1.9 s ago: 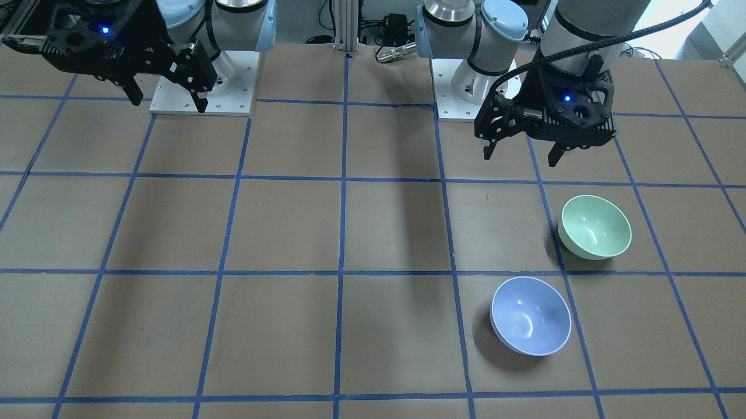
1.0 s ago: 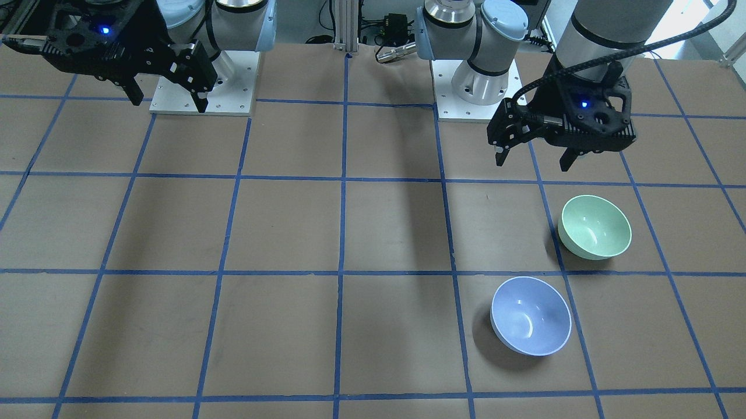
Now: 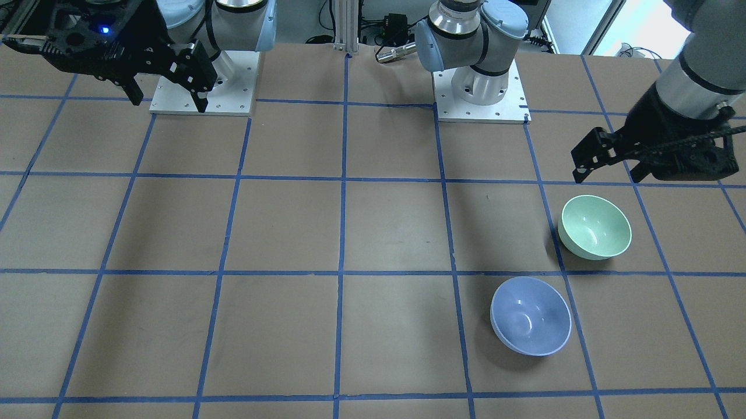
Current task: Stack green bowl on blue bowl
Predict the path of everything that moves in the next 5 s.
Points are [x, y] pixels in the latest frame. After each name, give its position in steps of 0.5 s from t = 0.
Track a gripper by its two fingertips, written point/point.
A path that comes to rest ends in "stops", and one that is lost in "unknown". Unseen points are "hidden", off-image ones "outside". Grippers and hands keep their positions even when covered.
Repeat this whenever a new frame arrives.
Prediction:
robot's left gripper: [628, 179]/[575, 180] [665, 192]/[621, 191] [664, 212]/[626, 212] [647, 217]/[614, 215] [641, 225]/[607, 222] [631, 228]/[597, 223] [626, 229]/[593, 224] [622, 231]/[592, 226] [617, 231]/[593, 227] [610, 231]/[600, 229] [607, 231]/[604, 230]

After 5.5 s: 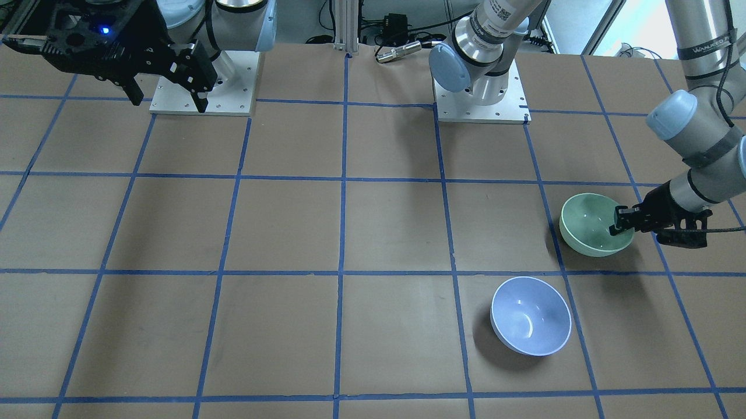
green bowl: [597, 225] [603, 226] [609, 228] [615, 229] [597, 244] [578, 259] [560, 274] [556, 283] [554, 291] [552, 299] [539, 310]
robot's left gripper: [613, 233]/[610, 232] [615, 234]/[612, 234] [622, 235]/[619, 235] [631, 237]/[628, 237] [620, 245]/[617, 245] [600, 260]/[597, 260] [573, 273]/[570, 273] [564, 290]/[562, 290] [565, 297]/[562, 297] stops

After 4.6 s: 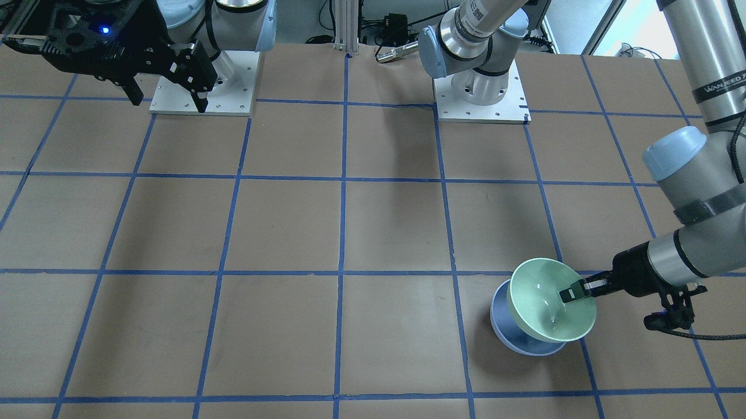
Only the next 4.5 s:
green bowl: [551, 300] [538, 311] stops
robot's left gripper: [564, 297]/[561, 297] [564, 298]/[561, 299] [575, 297]/[556, 301] [579, 291]/[555, 296] [556, 264]/[515, 268] [545, 226]/[495, 227] [543, 195]/[489, 194] [544, 172]/[489, 171] [547, 162]/[490, 160] [551, 158]/[493, 156]

